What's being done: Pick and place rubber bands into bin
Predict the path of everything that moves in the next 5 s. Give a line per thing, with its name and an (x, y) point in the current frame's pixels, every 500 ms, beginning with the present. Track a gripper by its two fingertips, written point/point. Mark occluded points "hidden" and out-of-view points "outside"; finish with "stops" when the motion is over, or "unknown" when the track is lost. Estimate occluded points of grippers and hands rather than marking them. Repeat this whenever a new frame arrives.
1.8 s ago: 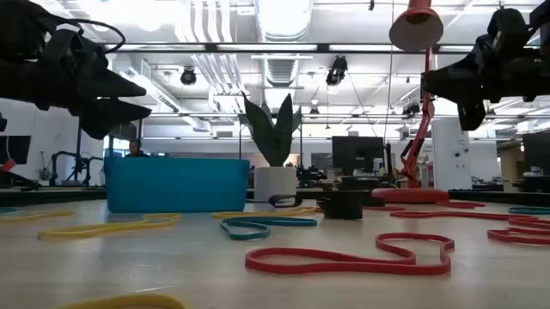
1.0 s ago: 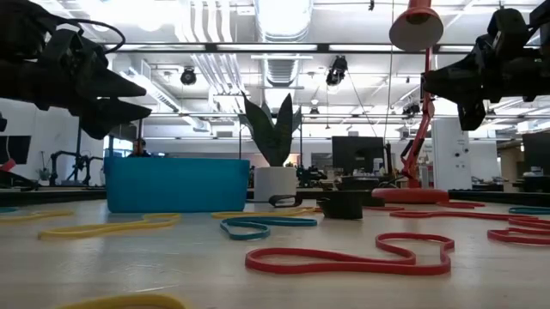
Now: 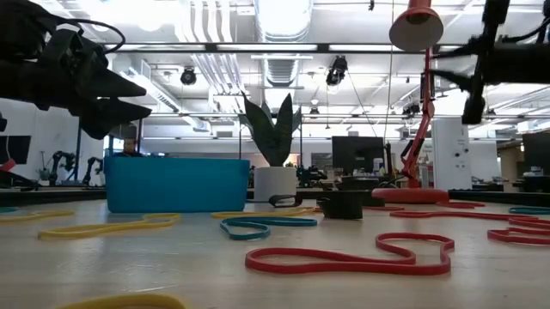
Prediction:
long black band: (360, 202) (360, 202) (360, 202) (360, 202) (346, 198) (319, 176) (251, 104) (232, 136) hidden hidden hidden
robot's left gripper: (147, 120)/(142, 104) (147, 120)/(142, 104) (147, 120)/(142, 103) (147, 120)/(142, 103) (147, 120)/(142, 103) (147, 120)/(142, 103) (148, 120)/(142, 103) (147, 119)/(142, 103) (149, 112)/(146, 85) stops
robot's right gripper: (421, 57)/(419, 65) (401, 122)/(405, 126) (357, 158)/(369, 162) (345, 198)/(359, 198) (335, 211)/(344, 211) (284, 147)/(284, 147) (218, 76)/(218, 76) (211, 122)/(214, 125) (240, 86)/(250, 92) (273, 162)/(274, 161) (278, 183)/(283, 183)

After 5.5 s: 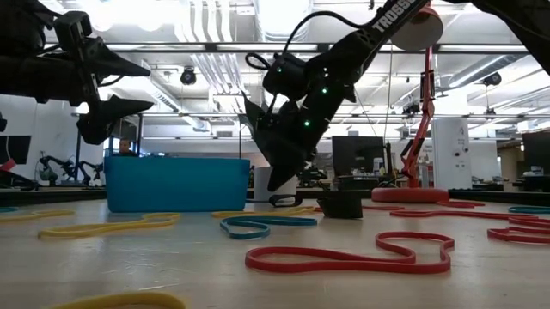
blue plastic bin: (177, 185) (177, 185) (177, 185) (177, 185) (177, 185) (176, 185) (176, 185) (176, 185) (170, 181) (183, 183) (191, 184)
robot's left gripper: (150, 113)/(148, 86) (150, 115)/(148, 89) (150, 116)/(149, 89) (150, 120)/(149, 94) stops
robot's right gripper: (268, 189)/(271, 187) (269, 202)/(274, 202) (268, 204)/(271, 202) (273, 215)/(273, 215) (259, 183)/(259, 183) (288, 177)/(289, 178) (274, 189)/(275, 190) (265, 198)/(266, 198) (266, 209)/(267, 210) (306, 195)/(308, 195) (310, 180)/(312, 180)

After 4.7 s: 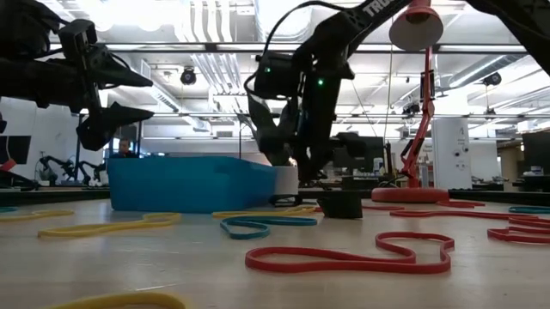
robot's right gripper: (303, 183)/(305, 183) (315, 173)/(316, 173) (283, 167)/(284, 166) (284, 187)/(287, 180) (279, 193)/(288, 189) (280, 201)/(288, 196) (283, 206)/(290, 203) (268, 209)/(272, 209) (281, 200)/(281, 200) (276, 90)/(276, 90) (215, 113)/(216, 114)

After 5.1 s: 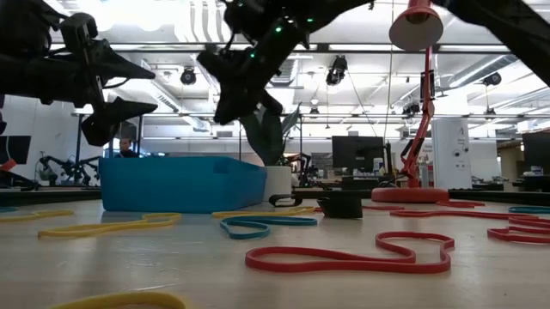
small black looped band: (285, 201) (285, 201) (285, 201) (285, 201) (285, 201) (285, 201) (285, 188) (284, 156) (216, 128) hidden hidden
robot's left gripper: (155, 116)/(153, 89) (143, 138)/(141, 114) (141, 110)/(128, 85) (139, 94)/(123, 71) (140, 104)/(126, 81) (146, 110)/(135, 88) (154, 110)/(145, 88) (159, 94)/(149, 71) (156, 74)/(144, 48) (150, 76)/(137, 51) (151, 82)/(138, 57)
robot's right gripper: (215, 120)/(218, 122) (227, 93)/(233, 98) (199, 130)/(202, 132) (306, 131)/(305, 132) (307, 185)/(298, 176) (294, 204)/(284, 196) (293, 207)/(288, 203) (276, 152)/(276, 152) (192, 98)/(195, 101) (241, 88)/(246, 95) (330, 97)/(333, 104)

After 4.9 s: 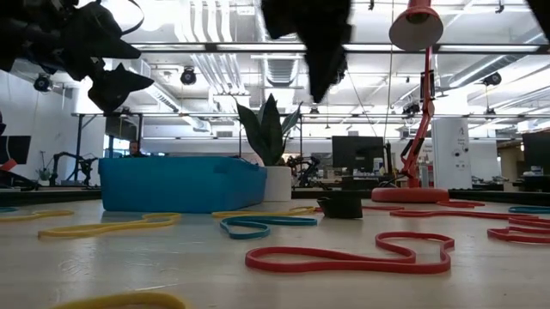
wide black band: (341, 208) (341, 208) (341, 208) (338, 208) (272, 115) hidden hidden hidden hidden hidden hidden
robot's left gripper: (150, 81)/(138, 55) (151, 88)/(140, 63) (152, 93)/(141, 70) (153, 96)/(142, 73) (154, 94)/(143, 70) (159, 79)/(148, 53) (160, 81)/(149, 56) (163, 99)/(153, 76) (164, 110)/(155, 88) stops
robot's right gripper: (319, 96)/(321, 104) (347, 151)/(351, 155) (335, 201)/(344, 200) (329, 221)/(335, 219) (262, 124)/(262, 124) (199, 96)/(206, 102) (261, 87)/(265, 93) (337, 157)/(330, 154) (343, 199)/(330, 192) (352, 214)/(341, 210) (358, 222)/(357, 222)

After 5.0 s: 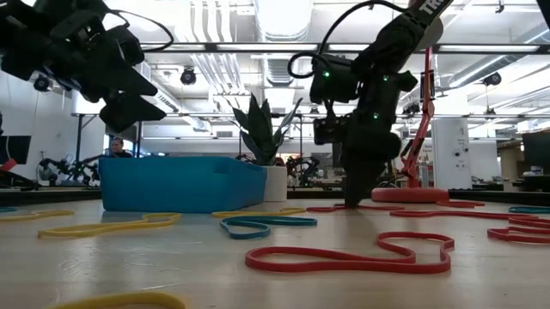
red rubber band: (355, 208) (279, 115) (229, 93) hidden hidden hidden hidden hidden hidden hidden hidden
yellow rubber band: (259, 213) (259, 213) (259, 213) (259, 213) (259, 213) (259, 213) (261, 213) (285, 216) (291, 217) stops
robot's left gripper: (165, 112)/(156, 91) (170, 100)/(161, 77) (172, 78)/(162, 53) (167, 69)/(156, 43) (169, 80)/(158, 55) (166, 82)/(154, 58) (167, 85)/(156, 61) (168, 83)/(156, 59) (168, 82)/(157, 58) (169, 88)/(158, 64) (169, 89)/(158, 65)
robot's right gripper: (358, 222)/(357, 222) (294, 137)/(294, 137) (208, 100)/(208, 100) (226, 99)/(231, 106) (278, 152)/(269, 156) (277, 218)/(271, 214) (284, 232)/(284, 232) (281, 156)/(281, 156) (295, 125)/(295, 125) (332, 178)/(319, 179) (317, 213)/(300, 210)

